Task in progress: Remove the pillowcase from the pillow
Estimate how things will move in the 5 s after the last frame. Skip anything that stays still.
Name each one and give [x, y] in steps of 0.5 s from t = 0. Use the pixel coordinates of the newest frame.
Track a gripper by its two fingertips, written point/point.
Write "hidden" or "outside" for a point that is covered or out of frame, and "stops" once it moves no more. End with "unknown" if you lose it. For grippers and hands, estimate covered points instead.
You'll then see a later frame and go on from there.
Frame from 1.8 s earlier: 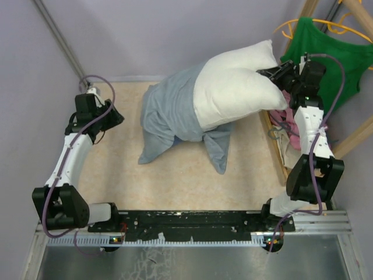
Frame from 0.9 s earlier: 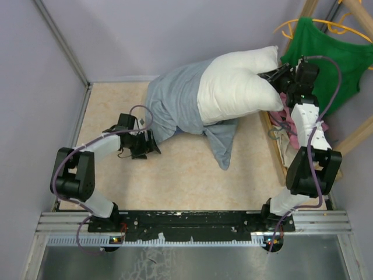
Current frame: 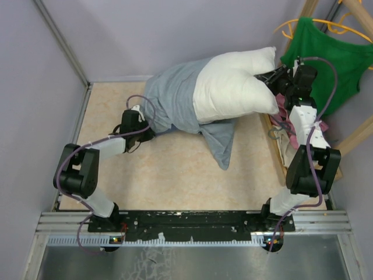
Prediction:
white pillow: [213, 93] [202, 96] [217, 92] [227, 85] [206, 87] [206, 86] [198, 93] [195, 96] [195, 95] [203, 93] [210, 89]
blue-grey pillowcase: [182, 106] [171, 112] [179, 113] [185, 109] [166, 109] [162, 114] [156, 128] [154, 131] [150, 134] [156, 132] [163, 125]
green tank top on hanger: [328, 63] [328, 63] [330, 62] [327, 59] [321, 58] stops
robot's left gripper: [154, 134]/[154, 134] [120, 134]/[120, 134] [104, 148]/[106, 144] [103, 131]/[118, 120] [136, 89]/[152, 84] [120, 97]/[120, 97] [125, 119]/[143, 114] [132, 81]/[147, 78] [138, 96]/[138, 96] [109, 114]/[120, 102] [106, 115]/[114, 105]
robot's right gripper: [254, 77]/[256, 80] [248, 80]/[248, 83] [254, 77]/[255, 80] [269, 63]/[271, 66] [242, 71]/[244, 73] [245, 66]/[247, 68] [235, 70]/[237, 72] [232, 73]/[234, 74] [231, 70]/[232, 71] [242, 73]/[243, 75] [259, 69]/[259, 71]

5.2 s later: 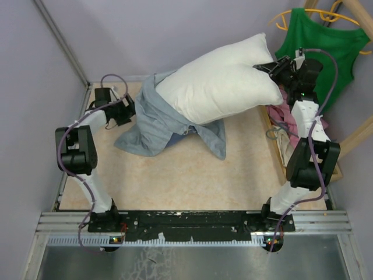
white pillow: [210, 87] [209, 87] [203, 90] [194, 100] [193, 97] [178, 73] [262, 47] [282, 41] [211, 69] [224, 56] [260, 71]
blue-grey pillowcase: [164, 122] [162, 121] [151, 119] [127, 119] [124, 130] [114, 128] [123, 137] [127, 142] [124, 145] stops
robot's left gripper: [129, 120]/[141, 112] [142, 117]/[152, 112] [125, 111]/[125, 111] [81, 131]/[81, 131] [74, 142]/[74, 142] [75, 145]/[75, 145] [70, 148]/[70, 148] [69, 148]/[69, 148] [86, 117]/[99, 103] [122, 88]/[142, 87] [190, 110]/[204, 113]
robot's right gripper: [254, 67]/[254, 70] [251, 69]/[251, 71] [248, 69]/[249, 72] [245, 92]/[246, 95] [250, 81]/[250, 84] [230, 39]/[231, 39] outside outside outside [250, 6]/[252, 7] [283, 57]/[286, 59]

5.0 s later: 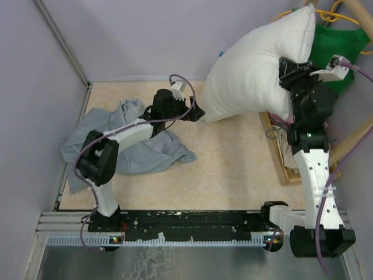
white pillow: [261, 72] [265, 95] [267, 115] [267, 121] [262, 125] stops
blue-grey pillowcase: [124, 145] [124, 145] [124, 145] [124, 145] [124, 145] [124, 145] [124, 145] [124, 145] [124, 145] [127, 142] [140, 132]
robot's left gripper: [191, 110]/[205, 113] [213, 108]/[225, 109] [219, 100]/[230, 99] [223, 99]/[233, 94] [187, 89]/[195, 83] [138, 81]/[152, 77] [139, 78]/[152, 83] [119, 83]/[137, 85] [114, 101]/[132, 100] [124, 100]/[129, 100] [103, 89]/[103, 89]
robot's right gripper: [283, 58]/[287, 60] [284, 116]/[288, 119] [273, 137]/[285, 146] [289, 137]/[305, 158] [265, 109]/[285, 123] [246, 113]/[266, 121] [217, 97]/[238, 100] [179, 134]/[197, 133] [173, 153]/[187, 158] [163, 158]/[168, 161] [201, 110]/[201, 110]

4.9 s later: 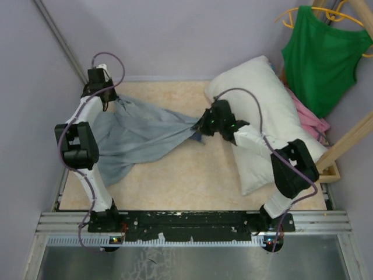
blue-grey pillowcase: [135, 134] [155, 125] [148, 122] [161, 139] [160, 138] [160, 137] [159, 72] [161, 138] [158, 137] [156, 142] [154, 146]
robot's left gripper: [114, 95]/[114, 95] [93, 92]/[93, 92] [82, 67]/[82, 67] [118, 101]/[137, 99] [130, 114]/[140, 111] [147, 124]/[147, 124] [96, 62]/[96, 62] [122, 154]/[122, 154] [128, 155]/[128, 155] [138, 175]/[138, 175] [138, 179]/[138, 179]
robot's right gripper: [191, 129]/[191, 129] [218, 121]/[218, 121] [198, 97]/[198, 97] [222, 118]/[222, 118] [223, 117]/[223, 117] [223, 116]/[223, 117] [241, 66]/[241, 66] [231, 103]/[241, 114] [146, 105]/[161, 102] [136, 153]/[145, 150] [158, 167]/[158, 167]

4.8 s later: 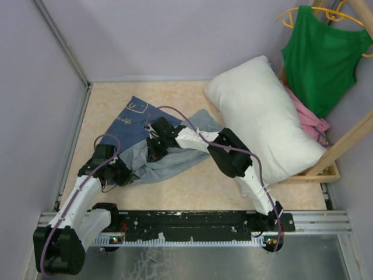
blue-grey pillowcase: [155, 144] [152, 148] [150, 151] [151, 151] [155, 148] [161, 140] [160, 138] [158, 145] [158, 148] stops
robot's left gripper: [139, 178]/[139, 178] [139, 180]/[141, 178] [135, 168]/[149, 157] [120, 172]/[136, 162] [127, 168]/[131, 166] [124, 132]/[124, 132] [118, 135]/[136, 128] [128, 157]/[144, 149] [131, 162]/[146, 154] [122, 165]/[139, 158] [126, 163]/[142, 155]
robot's right gripper: [148, 163]/[148, 163] [170, 172]/[170, 172] [169, 167]/[180, 161] [153, 150]/[161, 147] [162, 168]/[162, 168] [162, 171]/[164, 170] [144, 163]/[157, 159] [165, 170]/[165, 170] [174, 169]/[174, 169] stops

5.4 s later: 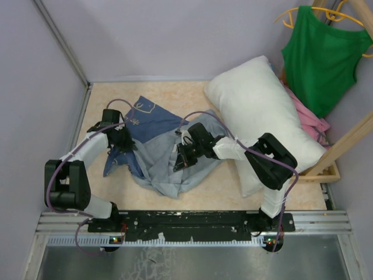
blue-grey pillowcase: [163, 147] [169, 142] [170, 142] [170, 142] [170, 142] [171, 138] [163, 135] [164, 134] [152, 131] [151, 132] [158, 131]
robot's left gripper: [137, 149]/[137, 149] [128, 122]/[138, 118] [132, 147]/[144, 140] [143, 152]/[152, 145] [146, 144]/[154, 138] [148, 127]/[148, 127] [142, 113]/[142, 113] [136, 113]/[136, 113] [115, 100]/[115, 100] [115, 111]/[134, 108] [142, 155]/[160, 156]
robot's right gripper: [174, 170]/[174, 170] [167, 167]/[168, 167] [167, 168]/[169, 167] [168, 168]/[169, 168] [169, 171]/[170, 170] [160, 167]/[162, 167] [145, 141]/[153, 142] [154, 132]/[166, 130] [160, 165]/[170, 156] [178, 145]/[192, 141] [182, 146]/[197, 142]

